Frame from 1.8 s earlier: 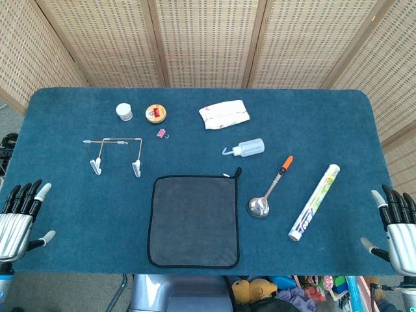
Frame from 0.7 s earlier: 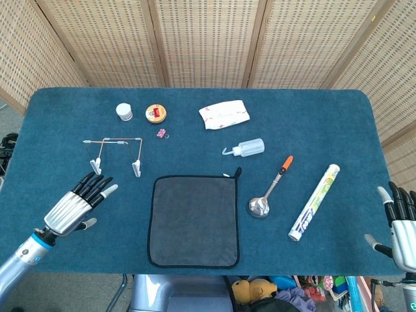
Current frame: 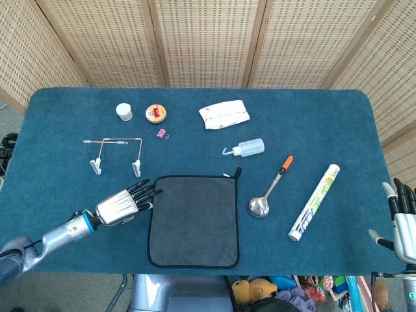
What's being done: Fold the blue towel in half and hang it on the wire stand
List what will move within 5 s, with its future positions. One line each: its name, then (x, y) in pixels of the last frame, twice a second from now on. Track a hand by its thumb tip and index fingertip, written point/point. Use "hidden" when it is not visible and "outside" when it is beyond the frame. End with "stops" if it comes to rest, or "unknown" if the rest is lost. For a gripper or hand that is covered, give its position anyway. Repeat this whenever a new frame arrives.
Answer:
blue and gray towel: (194, 221) (194, 221) (194, 221) (194, 221) (196, 221) (197, 221) (198, 221) (203, 221) (209, 221) (214, 220) (216, 220)
left robot hand: (133, 217)/(151, 207) (150, 216)/(162, 212) (159, 215)/(168, 213) (166, 215)/(171, 214) (169, 215)/(173, 214) (171, 215)/(175, 214) (177, 215)/(181, 214) (193, 215)/(197, 214) (211, 215)/(215, 215) (223, 214)/(227, 213) (232, 213)/(239, 210)
right robot hand: (370, 231)/(384, 184) (372, 230)/(387, 183) (374, 229)/(390, 182) (376, 229)/(393, 182) (376, 230)/(393, 182) (376, 230)/(392, 183) (376, 230)/(393, 183) (379, 230)/(398, 182) (383, 228)/(402, 181) (385, 228)/(406, 180) (387, 227)/(408, 180)

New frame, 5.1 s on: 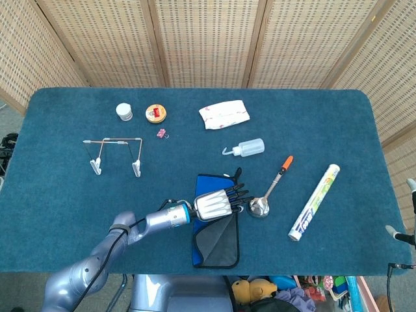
left robot hand: (233, 213)/(242, 209) (223, 208)/(250, 198) (202, 230)/(224, 224) (194, 240)/(213, 235) (194, 242)/(214, 237) (191, 239)/(216, 232) (188, 243)/(213, 237) (196, 245)/(217, 240) (212, 246)/(221, 244) (226, 252)/(230, 252) (233, 251)/(258, 247)

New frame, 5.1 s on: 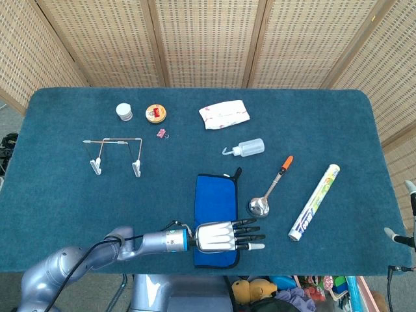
left robot hand: (234, 250)/(264, 246) (213, 199)/(240, 176) (200, 180)/(216, 154) (201, 181)/(212, 160) (199, 185)/(209, 166) (200, 187)/(208, 170) (201, 187)/(207, 171) (200, 186)/(207, 172) (201, 187)/(207, 175) (202, 188)/(206, 178) (199, 180)/(202, 170)

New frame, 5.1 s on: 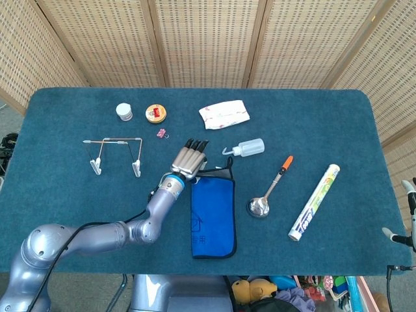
blue and gray towel: (213, 213) (201, 176) (177, 144) (136, 121) (119, 136) (102, 140) (99, 150) (99, 156) (102, 159) (110, 155) (110, 155)
left robot hand: (198, 179)/(202, 169) (185, 151)/(189, 139) (157, 128)/(160, 114) (119, 113)/(122, 100) (92, 123)/(95, 110) (71, 135)/(75, 121) (62, 152)/(66, 138) (61, 167)/(66, 155) (67, 180)/(71, 164) (73, 184)/(74, 136) (61, 181)/(57, 131)
right robot hand: (384, 229)/(404, 181) (383, 230)/(402, 182) (379, 231)/(397, 183) (376, 233)/(393, 184) (374, 235)/(390, 186) (371, 238)/(387, 189) (370, 241)/(386, 191) (371, 242)/(388, 192) stops

